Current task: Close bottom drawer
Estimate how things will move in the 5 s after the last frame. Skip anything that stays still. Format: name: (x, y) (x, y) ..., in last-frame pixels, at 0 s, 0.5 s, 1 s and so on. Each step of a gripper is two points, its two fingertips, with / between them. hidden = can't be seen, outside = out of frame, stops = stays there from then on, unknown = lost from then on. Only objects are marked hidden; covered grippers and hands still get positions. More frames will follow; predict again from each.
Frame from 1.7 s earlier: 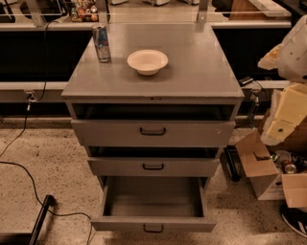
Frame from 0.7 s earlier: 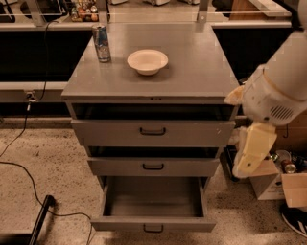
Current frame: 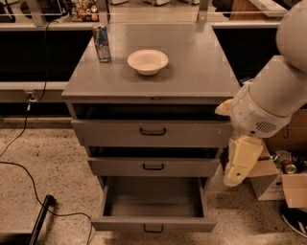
robot gripper with yellow fingers: (216, 111)/(229, 184) (202, 131)/(210, 200) (194, 150)/(198, 218) (193, 150)/(194, 213) (187, 160)/(187, 217) (182, 169)/(183, 223) (177, 181)/(182, 234) (172, 193)/(180, 243) (170, 198)/(180, 243) (170, 204)/(180, 243) (173, 209)/(181, 243)

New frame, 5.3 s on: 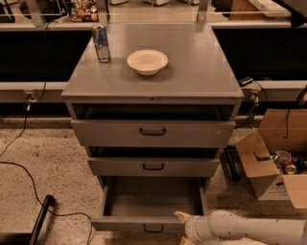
grey metal drawer with black handle: (153, 205) (153, 205) (153, 205) (153, 205) (153, 205) (153, 204) (153, 203) (153, 194) (153, 191) (153, 189) (153, 182)
robot gripper with yellow fingers: (175, 213)/(181, 243) (178, 225)/(181, 243) (181, 236)/(181, 240) (177, 234)/(177, 238) (174, 231)/(174, 235) (173, 230)/(173, 234) (173, 227)/(173, 231) (174, 214)/(174, 218) (173, 211)/(173, 214) (172, 208)/(172, 211) (172, 200)/(171, 203)

